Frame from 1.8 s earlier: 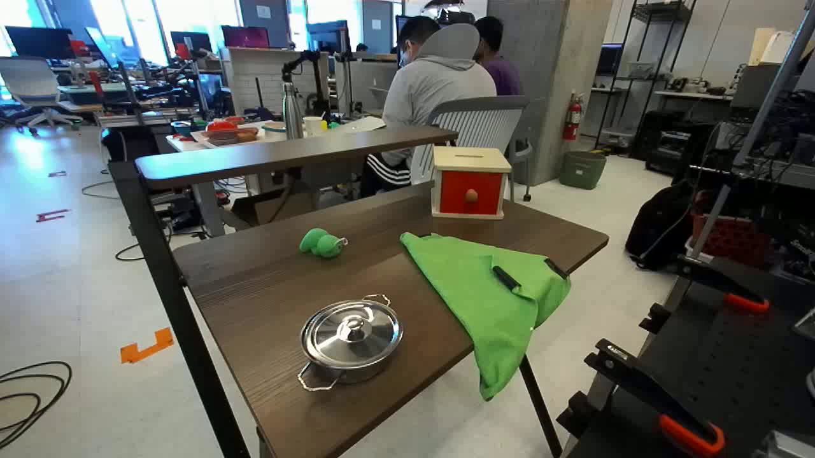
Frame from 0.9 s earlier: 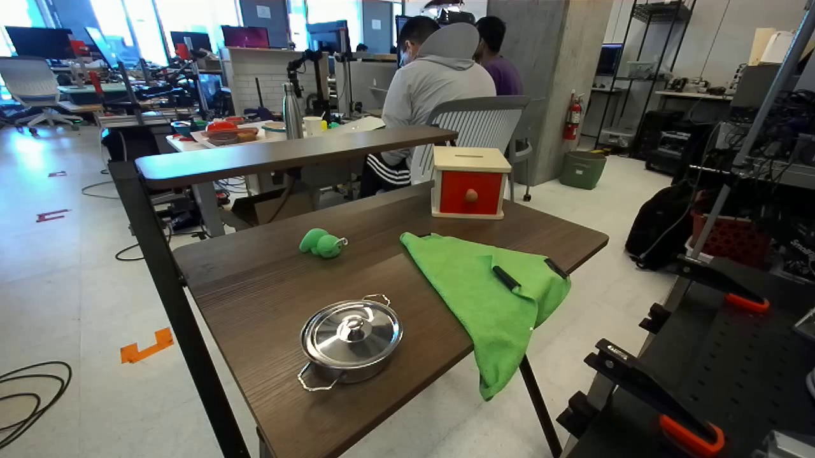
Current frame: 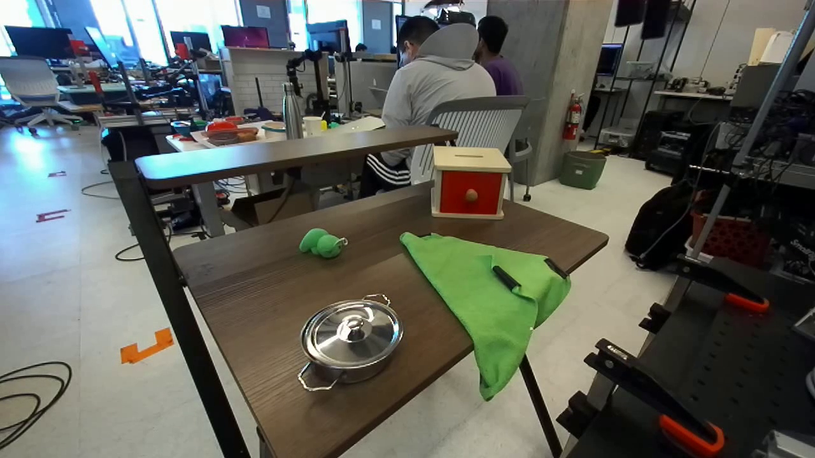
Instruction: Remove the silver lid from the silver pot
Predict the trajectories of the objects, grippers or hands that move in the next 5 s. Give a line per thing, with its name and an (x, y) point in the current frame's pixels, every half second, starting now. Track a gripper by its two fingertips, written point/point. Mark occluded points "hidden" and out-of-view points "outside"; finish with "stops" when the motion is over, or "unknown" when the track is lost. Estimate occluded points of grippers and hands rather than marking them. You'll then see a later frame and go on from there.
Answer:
gripper: (652, 39)/(630, 28) (555, 94)/(536, 102) (478, 161)/(467, 193) (424, 210)/(414, 249) (399, 271)/(398, 324) (385, 294)/(385, 353) (378, 292)/(379, 351) (372, 287)/(372, 346) (375, 300)/(377, 359) (361, 320)/(359, 348) (358, 320)/(357, 333)

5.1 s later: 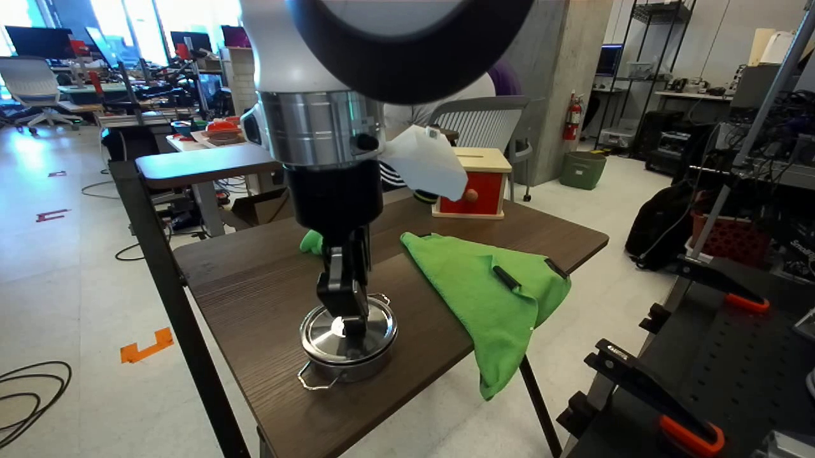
silver pot lid: (348, 331) (322, 272) (306, 249) (305, 275) (306, 289) (306, 293) (306, 293) (305, 292) (302, 286) (294, 270) (294, 252)
gripper: (358, 316)/(356, 328) (327, 258)/(323, 268) (317, 236)/(312, 245) (315, 274)/(310, 283) (317, 271)/(308, 290) (313, 242)/(291, 279) (318, 251)/(296, 291) (315, 273)/(303, 298) (308, 277)/(304, 286) (299, 260)/(294, 268) (292, 238)/(287, 246)

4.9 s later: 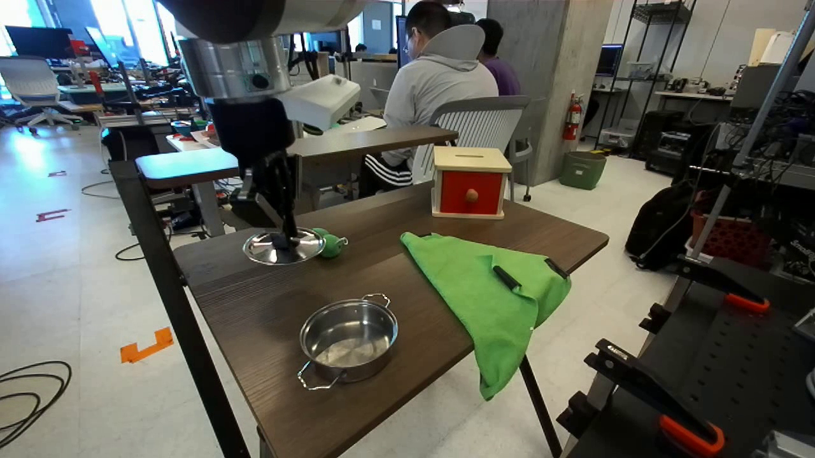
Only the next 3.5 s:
silver pot lid: (284, 246) (324, 271) (361, 296) (372, 311) (351, 319) (354, 326) stops
gripper: (290, 236)/(285, 244) (311, 251)/(310, 260) (366, 285)/(369, 295) (370, 296)/(374, 307) (351, 304)/(353, 316) (353, 309)/(355, 322) (355, 315)/(357, 328) (352, 302)/(356, 338)

